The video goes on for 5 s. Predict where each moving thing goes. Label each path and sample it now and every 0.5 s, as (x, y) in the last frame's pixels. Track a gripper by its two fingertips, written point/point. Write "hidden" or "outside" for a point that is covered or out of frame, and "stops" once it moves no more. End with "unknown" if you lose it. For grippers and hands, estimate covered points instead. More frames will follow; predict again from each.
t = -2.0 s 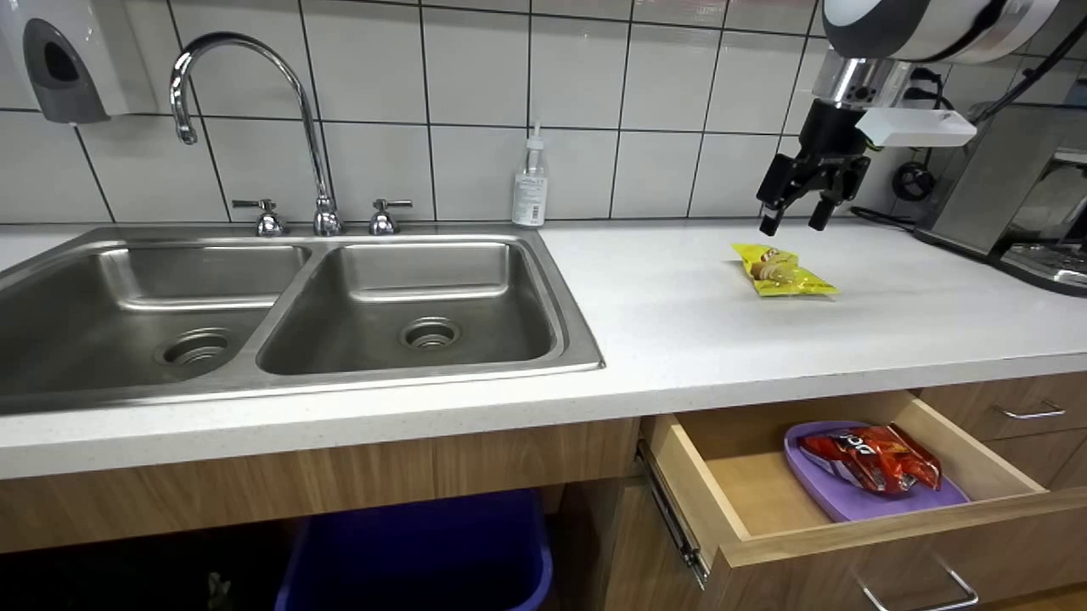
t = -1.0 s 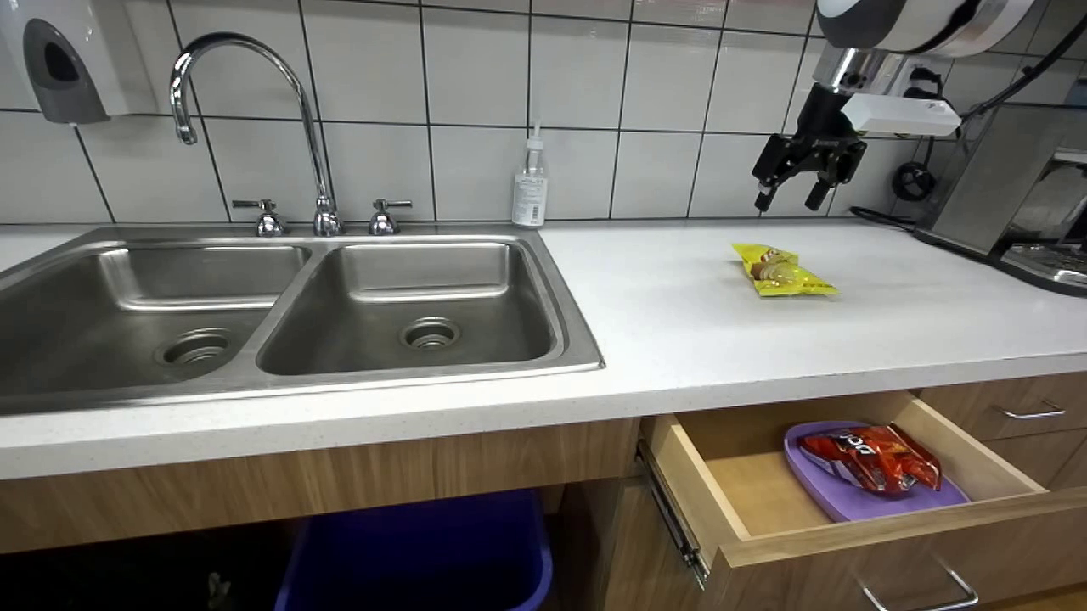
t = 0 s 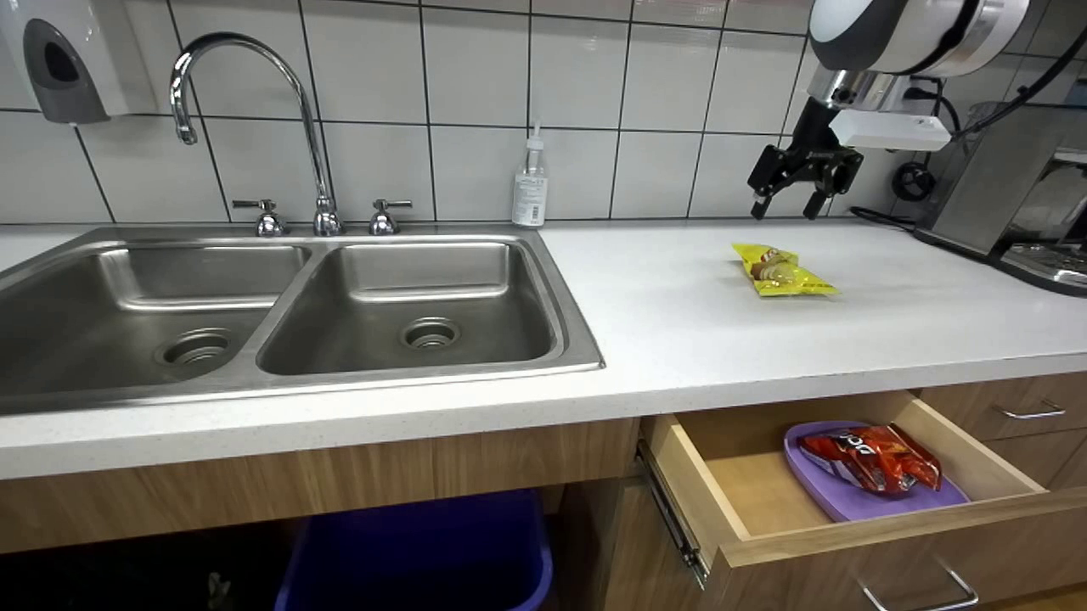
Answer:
yellow chip bag: (781, 272) (781, 272) (781, 272) (781, 272) (781, 272) (781, 273) (781, 273) (782, 277) (782, 281) (783, 285) (798, 297)
gripper: (807, 217)/(760, 218) (810, 218)/(762, 220) (803, 220)/(757, 223) (795, 230)/(751, 232) (790, 243)/(746, 246) (786, 259)/(742, 261) (786, 270)/(742, 272) (784, 274)/(740, 277) (781, 280)/(737, 283) (783, 286)/(737, 289) (804, 297)/(756, 301)

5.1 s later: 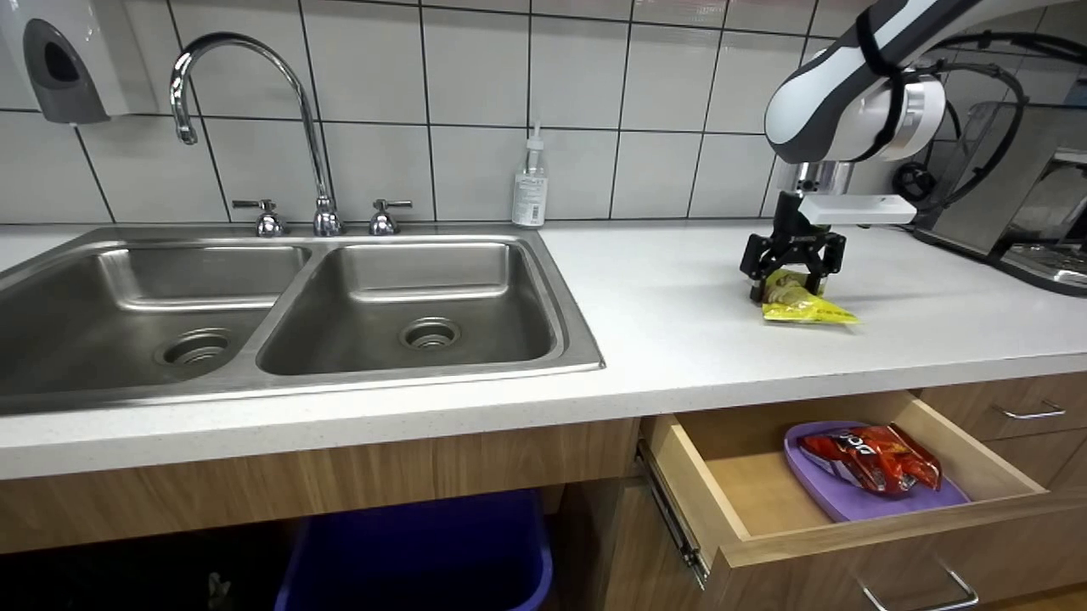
yellow chip bag: (800, 299) (827, 313) (846, 328) (858, 347) (866, 368) (831, 386) (807, 431) (784, 474) (776, 482) stops
gripper: (807, 299)/(759, 302) (835, 310)/(784, 315) (855, 325)/(802, 331) (865, 341)/(811, 347) (870, 358)/(816, 366) (848, 372)/(794, 384) (829, 398)/(772, 414) (835, 411)/(774, 428) (869, 391)/(805, 406) (921, 403)/(855, 418) (982, 436)/(915, 454)

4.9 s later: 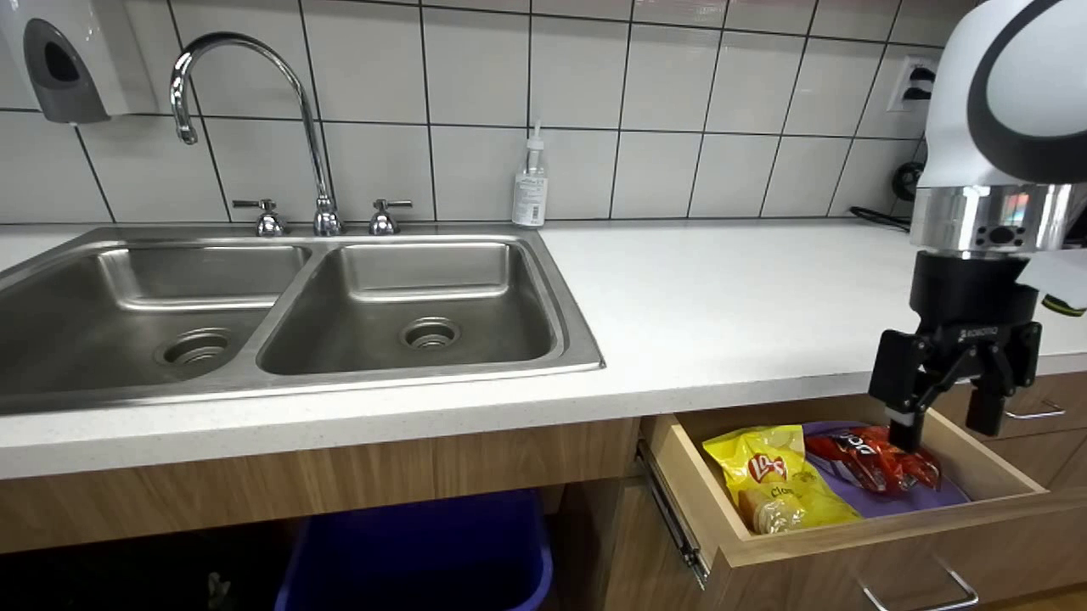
yellow chip bag: (776, 482) (776, 482) (776, 482) (776, 482) (776, 482) (776, 482) (774, 480) (766, 470) (759, 461) (745, 450) (736, 442)
wooden drawer: (853, 496) (853, 496) (853, 496) (853, 496) (853, 496) (853, 496) (851, 494) (843, 487) (835, 480) (820, 466) (808, 454)
red chip bag: (870, 458) (870, 458) (870, 458) (870, 458) (870, 458) (870, 458) (867, 456) (858, 448) (849, 441) (834, 426) (822, 415)
purple plate: (873, 475) (873, 475) (873, 475) (873, 475) (873, 475) (873, 475) (871, 473) (861, 464) (852, 456) (837, 441) (825, 429)
gripper: (974, 431)/(906, 449) (1030, 465)/(961, 486) (1057, 489)/(990, 513) (1072, 505)/(1009, 535) (1072, 528)/(1016, 564) (1049, 539)/(995, 576) (1016, 535)/(962, 569) (997, 522)/(940, 553) (976, 505)/(916, 531) (950, 484)/(889, 507) (930, 471)/(870, 491)

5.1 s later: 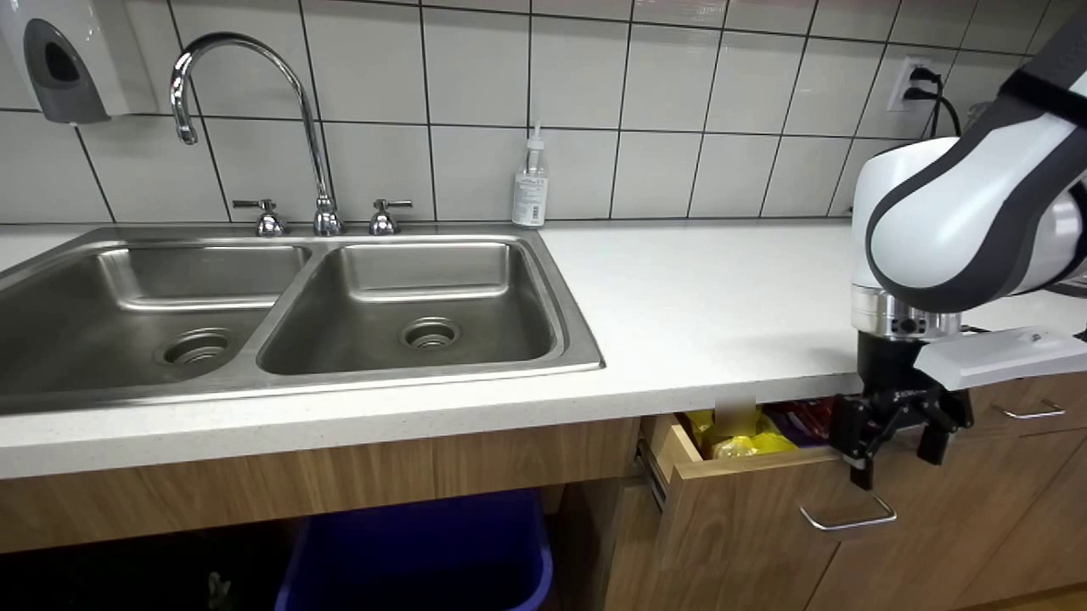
wooden drawer: (805, 451) (796, 442) (788, 434) (784, 430) stops
red chip bag: (819, 412) (808, 403) (800, 395) hidden hidden hidden hidden hidden hidden hidden hidden
gripper: (926, 468)/(865, 487) (908, 454)/(849, 472) (893, 441)/(835, 458) (884, 434)/(826, 449) (876, 427)/(819, 442) (876, 427)/(818, 442) (878, 422)/(820, 436) (880, 394)/(822, 407) (883, 376)/(823, 388) (868, 333)/(808, 342) (853, 280)/(793, 286)

